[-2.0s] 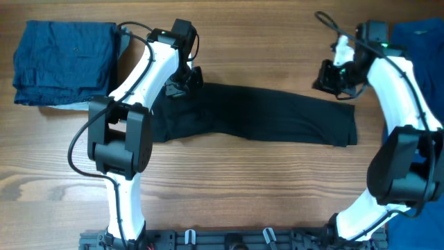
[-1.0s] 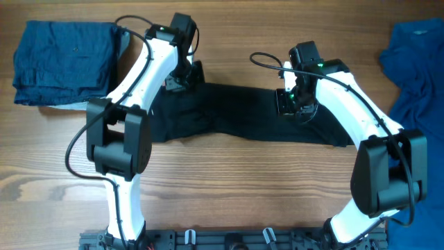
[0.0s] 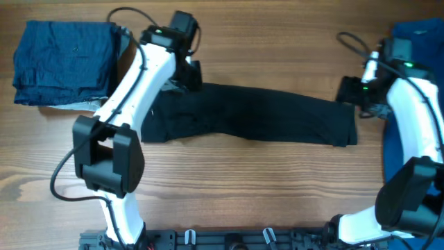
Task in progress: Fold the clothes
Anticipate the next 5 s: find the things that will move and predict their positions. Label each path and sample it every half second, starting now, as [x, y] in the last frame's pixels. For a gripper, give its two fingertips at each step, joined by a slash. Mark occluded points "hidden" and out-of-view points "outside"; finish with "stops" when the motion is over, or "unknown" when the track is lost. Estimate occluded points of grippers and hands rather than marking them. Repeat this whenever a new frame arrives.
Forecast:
black garment: [244, 113] [244, 113] [265, 112] [258, 111] [253, 111] [251, 111] [258, 110] [293, 106] [283, 108] [274, 112] [272, 112]
robot's left gripper: [183, 90]/[195, 89] [152, 88]/[167, 83] [155, 84]/[165, 81] [146, 83]/[158, 79] [144, 79]/[156, 75] [143, 79]/[157, 74] [142, 80]/[157, 74] [142, 81]/[157, 76] [142, 80]/[157, 74] [142, 79]/[158, 73] [144, 77]/[157, 72]
robot's right gripper: [339, 98]/[369, 108] [337, 118]/[358, 125] [372, 109]/[373, 109] [359, 84]/[359, 84] [270, 93]/[271, 93] [280, 91]/[290, 92] [307, 111]/[325, 115] [355, 98]/[356, 98] [305, 86]/[305, 86] [257, 107]/[258, 107] [233, 109]/[254, 106]

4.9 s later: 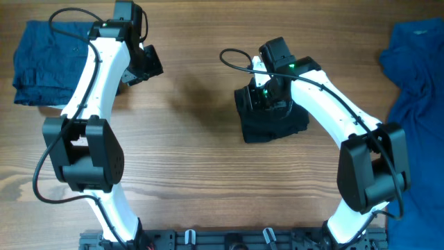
robot's left gripper: [142, 79]/[157, 73] [251, 51]/[251, 51] [254, 81]/[261, 81] [239, 101]/[239, 101] [263, 93]/[263, 93] [261, 107]/[261, 107] [254, 104]/[254, 104] [240, 134]/[240, 134] [256, 88]/[262, 90] [251, 96]/[258, 98] [229, 112]/[256, 115]
robot's right gripper: [239, 107]/[257, 105] [307, 67]/[307, 67] [291, 86]/[291, 86] [282, 93]/[286, 94] [301, 96]/[303, 96] [280, 137]/[280, 137] [298, 105]/[299, 106] [293, 99]/[293, 99] [300, 116]/[302, 116] [290, 150]/[290, 150] [307, 129]/[331, 145]

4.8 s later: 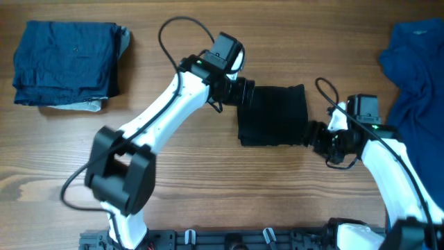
black garment: [273, 115] [265, 90] [256, 64] [185, 37] [73, 7] [60, 24] [62, 43] [59, 50] stops
robot's left gripper: [226, 95]/[253, 98] [234, 121]/[260, 123] [249, 109]/[250, 109] outside outside [60, 25]/[61, 24] [54, 79]/[65, 60] [23, 41]/[26, 37] [32, 45]/[32, 45] [105, 30]/[105, 30] [130, 9]/outside
robot's right gripper: [296, 137]/[314, 149] [324, 124]/[349, 143] [326, 120]/[351, 139] stops

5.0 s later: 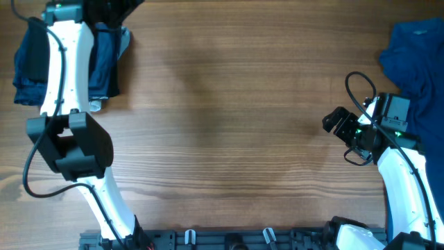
robot's left gripper: [130, 9]/outside [138, 10]/outside [138, 10]/outside [138, 10]/outside [138, 10]/outside [138, 10]/outside [138, 10]/outside [138, 10]/outside [138, 10]/outside outside [117, 100]/[148, 93]
robot's right gripper: [326, 119]/[352, 139] [326, 119]/[352, 139] [326, 119]/[352, 139] [341, 103]/[368, 123] [368, 102]/[401, 112] [342, 113]/[378, 114] [323, 124]/[358, 123] [315, 128]/[351, 126] stops

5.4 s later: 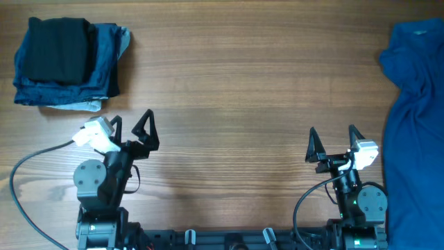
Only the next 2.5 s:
robot's left gripper: [119, 116]/[149, 110] [126, 131]/[154, 124] [123, 136]/[151, 129] [111, 133]/[149, 133] stops

